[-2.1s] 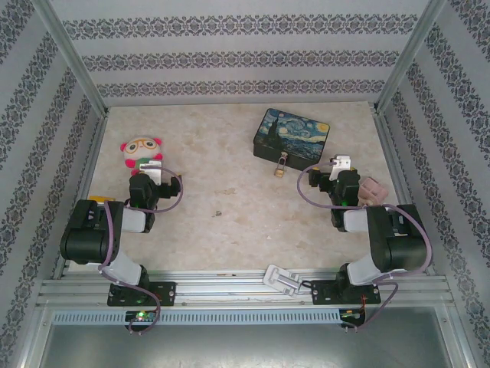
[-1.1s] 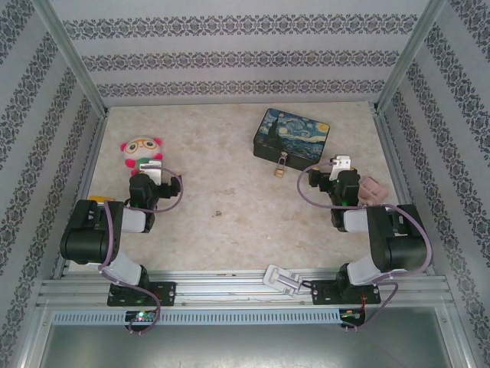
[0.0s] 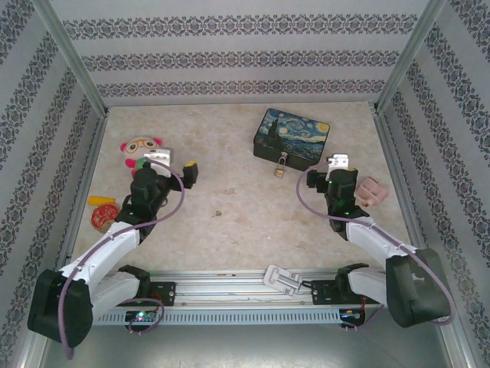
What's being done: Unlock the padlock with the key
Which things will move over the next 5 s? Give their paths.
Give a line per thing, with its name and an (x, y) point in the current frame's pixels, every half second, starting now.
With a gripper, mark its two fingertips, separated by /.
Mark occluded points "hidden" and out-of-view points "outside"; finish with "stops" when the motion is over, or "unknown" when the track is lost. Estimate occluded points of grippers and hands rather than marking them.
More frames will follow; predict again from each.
robot's left gripper: (164, 158)/(192, 162) (194, 177)/(219, 182) (206, 200)/(228, 205) (211, 213)/(222, 213) (216, 214)/(220, 214) (217, 214)/(220, 215) (202, 202)/(220, 202) (164, 203)/(190, 194) (155, 211)/(180, 199) stops
robot's right gripper: (315, 168)/(343, 169) (298, 176)/(327, 174) (297, 182)/(326, 183) (296, 185)/(325, 186) (295, 185)/(324, 186) (295, 185)/(323, 186) (272, 189)/(299, 186) (229, 200)/(240, 194) (223, 209)/(229, 204) (218, 212)/(225, 207) (218, 212)/(224, 207)

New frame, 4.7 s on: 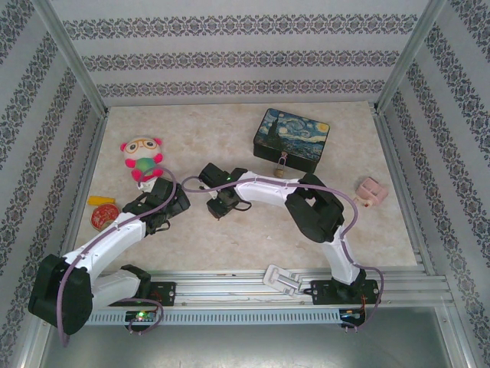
robot's left gripper: (156, 212)/(180, 200) (156, 212)/(181, 200) (157, 212)/(182, 199) (167, 206)/(191, 195) (189, 191)/(210, 186) (217, 177)/(235, 190) (241, 179)/(253, 195) (253, 173)/(260, 187) (257, 176)/(259, 180) (257, 177)/(257, 177) (254, 177)/(254, 177)
robot's right gripper: (217, 212)/(224, 206) (219, 211)/(223, 208) (223, 211)/(223, 211) (234, 204)/(235, 204) (241, 189)/(242, 189) (249, 175)/(249, 175) (255, 165)/(256, 165) (253, 166)/(254, 166) (253, 166)/(253, 166) (252, 166)/(253, 166) (250, 168)/(257, 168)

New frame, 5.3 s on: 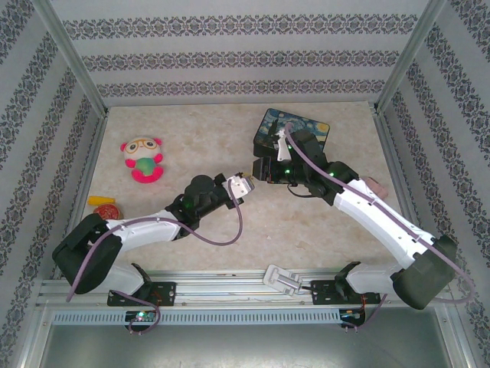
robot's left gripper: (250, 178)/(250, 178) (250, 178)/(250, 178) (249, 176)/(249, 176) (247, 174)/(248, 176) (231, 162)/(250, 188) (216, 141)/(243, 160) (202, 133)/(228, 137) (209, 138)/(231, 141) (247, 153)/(254, 158) (268, 170)/(271, 174) (274, 174)/(276, 176)
robot's right gripper: (253, 169)/(261, 170) (251, 170)/(259, 173) (248, 176)/(254, 179) (250, 177)/(250, 177) (264, 176)/(264, 176) (291, 173)/(292, 173) (291, 180)/(291, 180) (286, 182)/(286, 181) (285, 178)/(285, 178) (280, 180)/(280, 180) (278, 179)/(278, 179)

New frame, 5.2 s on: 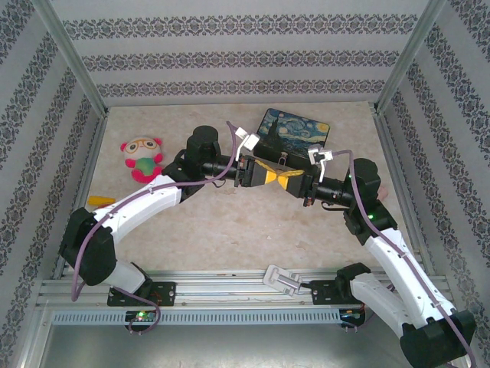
small metal key: (276, 176) (276, 175) (273, 177) (266, 183) hidden (258, 195) (258, 194) (259, 192) stops
robot's left gripper: (275, 175)/(276, 177) (275, 176)/(276, 177) (272, 179)/(272, 179) (266, 182)/(266, 182) (238, 193)/(238, 193) (255, 191)/(255, 191) (258, 191)/(258, 191) (259, 190)/(259, 190) stops
robot's right gripper: (278, 178)/(278, 178) (278, 177)/(278, 177) (280, 178)/(283, 174) (275, 184)/(279, 179) (280, 182)/(287, 178) (271, 191)/(275, 185) (261, 194)/(263, 190) (261, 194)/(263, 190) (260, 195)/(262, 190) stops

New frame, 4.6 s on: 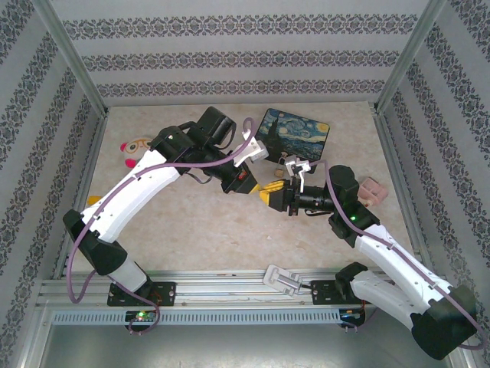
small metal key: (260, 190) (259, 189) (260, 186) (289, 169) hidden hidden hidden hidden hidden hidden hidden
Starry Night tin box: (292, 140) (292, 140) (292, 140) (292, 140) (292, 140) (292, 140) (290, 143) (267, 150) (248, 162) (243, 171) (245, 173)
brass padlock: (280, 168) (280, 168) (280, 168) (280, 168) (280, 168) (280, 168) (279, 170) (268, 178) (250, 191) (243, 199) (243, 200)
robot's left gripper: (258, 188)/(258, 188) (257, 187)/(257, 187) (246, 169)/(255, 180) (225, 140)/(248, 153) (242, 134)/(266, 139) (255, 128)/(274, 127) (259, 132)/(272, 130) (237, 150)/(247, 147) (210, 169)/(223, 165) (207, 174)/(223, 169) (207, 179)/(222, 174)
robot's right gripper: (259, 195)/(260, 192) (260, 193)/(260, 192) (261, 191)/(261, 191) (289, 176)/(289, 176) (335, 160)/(335, 160) (338, 152)/(339, 153) (330, 151)/(330, 151) (307, 151)/(307, 151) (281, 167)/(282, 167) (284, 172)/(284, 172) (285, 171)/(285, 171)

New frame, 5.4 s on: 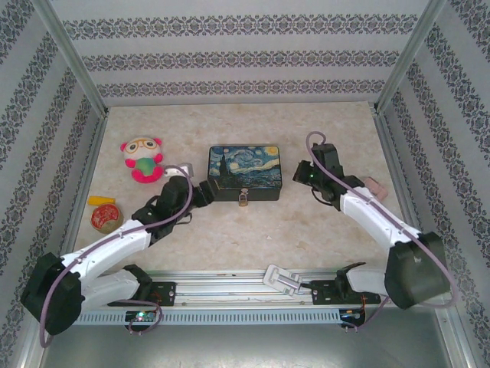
robot's left gripper: (199, 188)/(214, 184) (226, 210)/(242, 210) (241, 202)/(255, 202) (246, 197)/(258, 198) (247, 200)/(257, 200) (243, 205)/(253, 206) (244, 202)/(252, 202) (242, 204)/(252, 204) (237, 201)/(249, 202) stops
robot's right gripper: (300, 169)/(300, 169) (313, 189)/(314, 189) (317, 191)/(318, 191) stops

